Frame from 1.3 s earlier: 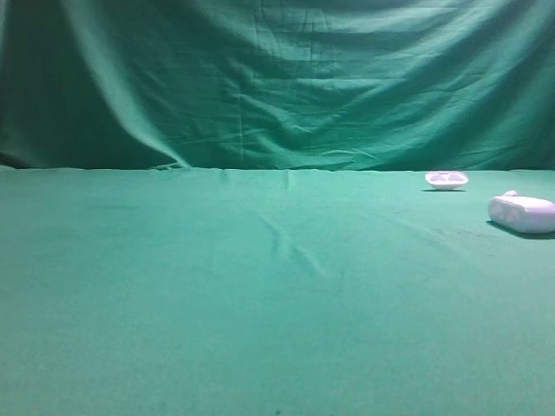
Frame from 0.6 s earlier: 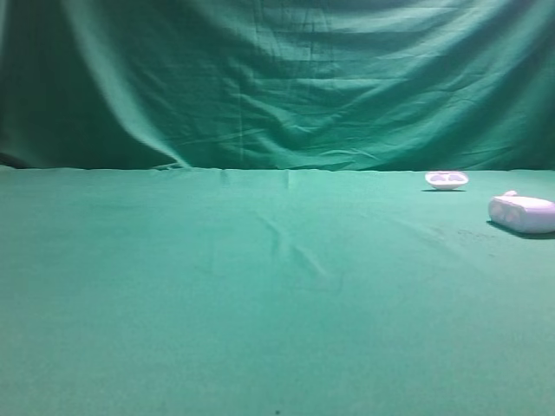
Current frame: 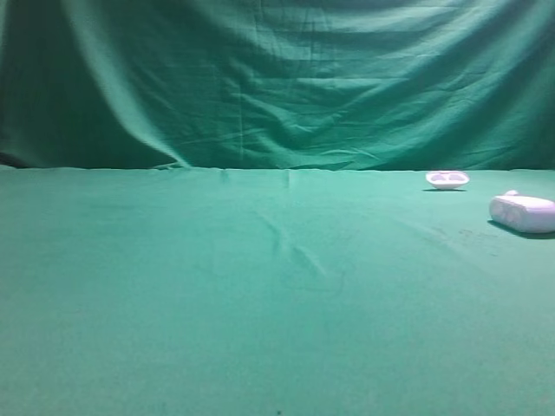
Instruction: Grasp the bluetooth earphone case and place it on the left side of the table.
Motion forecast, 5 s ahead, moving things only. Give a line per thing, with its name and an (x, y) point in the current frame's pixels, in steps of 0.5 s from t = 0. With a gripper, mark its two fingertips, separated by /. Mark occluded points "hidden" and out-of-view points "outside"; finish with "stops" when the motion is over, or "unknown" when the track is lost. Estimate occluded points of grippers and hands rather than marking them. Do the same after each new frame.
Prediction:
white earphone case: (524, 214) (524, 214) (524, 214) (524, 214) (524, 214) (524, 214) (525, 214) (481, 161) (320, 109) (105, 132) (72, 192)
black robot gripper: outside outside outside outside outside outside (485, 226)/(546, 215) (449, 171)/(497, 163) (288, 117)/(342, 114) (74, 138)/(130, 143) (36, 195)/(105, 193)

